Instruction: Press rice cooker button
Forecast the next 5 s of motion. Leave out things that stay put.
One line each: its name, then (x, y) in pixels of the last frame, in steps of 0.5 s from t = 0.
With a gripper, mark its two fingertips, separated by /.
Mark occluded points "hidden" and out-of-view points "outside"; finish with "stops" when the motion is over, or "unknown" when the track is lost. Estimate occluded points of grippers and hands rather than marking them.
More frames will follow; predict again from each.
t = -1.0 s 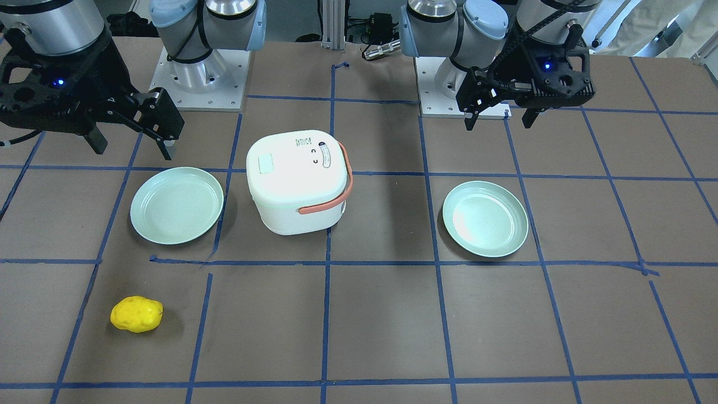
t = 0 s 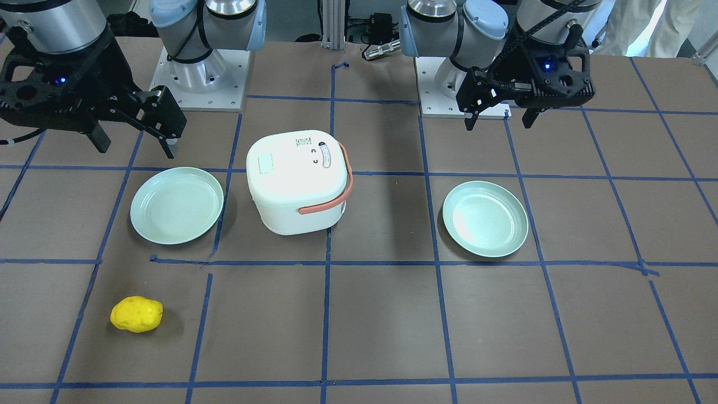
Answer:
robot's right gripper: (171, 151)/(106, 144) (171, 152)/(107, 145) (172, 151)/(108, 144) (173, 152)/(109, 145) (178, 153)/(116, 146) (210, 153)/(175, 151) (236, 143)/(236, 143) (247, 140)/(247, 140) (254, 141)/(254, 141) (260, 142)/(260, 142) (260, 142)/(260, 142)

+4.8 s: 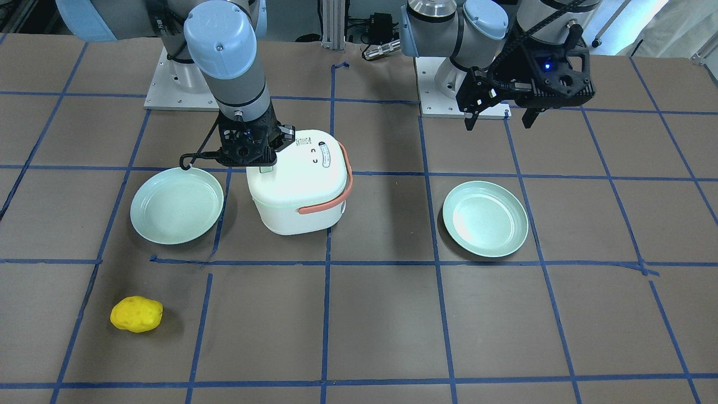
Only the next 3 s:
white rice cooker lid: (296, 164) (304, 152) (312, 139) (321, 134) (330, 131) (335, 129) (335, 129)
robot's right gripper: (260, 142)/(260, 142) (259, 143)/(257, 143) (247, 154)/(198, 150) (182, 146)/(116, 134) (164, 146)/(93, 137) (170, 152)/(99, 148) (171, 153)/(101, 149)

